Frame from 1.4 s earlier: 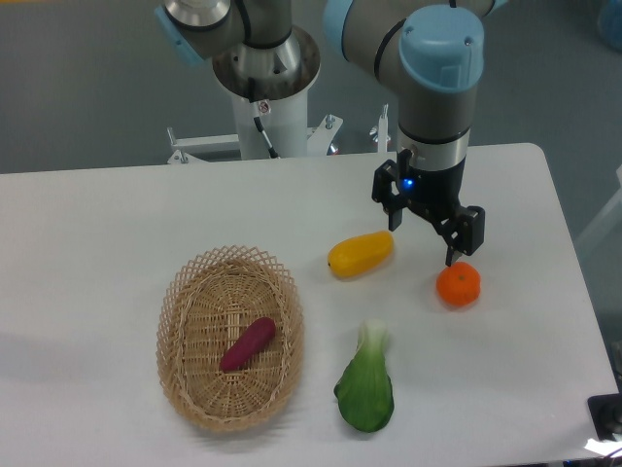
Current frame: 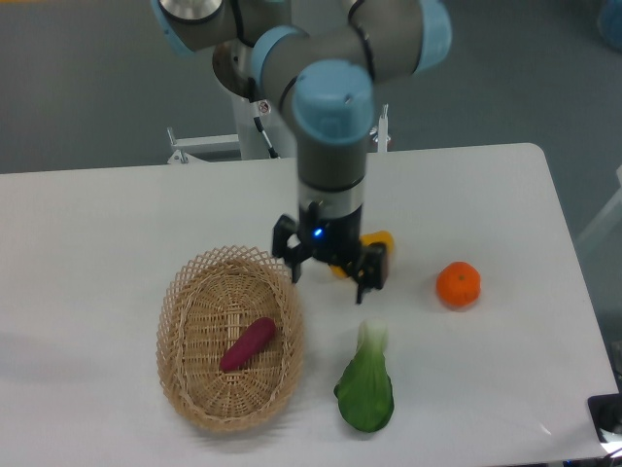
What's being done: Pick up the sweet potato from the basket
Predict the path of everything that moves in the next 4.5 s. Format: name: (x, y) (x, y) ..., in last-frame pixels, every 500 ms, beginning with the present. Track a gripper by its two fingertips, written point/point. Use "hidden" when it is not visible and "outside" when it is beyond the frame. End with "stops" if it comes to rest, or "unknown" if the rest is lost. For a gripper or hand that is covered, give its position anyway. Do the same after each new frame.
purple sweet potato: (248, 343) (248, 343) (248, 343) (247, 345) (247, 347) (249, 349) (284, 354) (370, 325) (448, 290) (484, 273)
gripper: (358, 297)/(299, 279) (312, 325)/(259, 304) (280, 343)/(234, 318) (273, 343)/(229, 318) (269, 351)/(236, 333) (256, 346)/(249, 342) (286, 351)/(279, 347) (384, 322)/(375, 318) (458, 288)/(449, 284) (497, 270)/(488, 266)

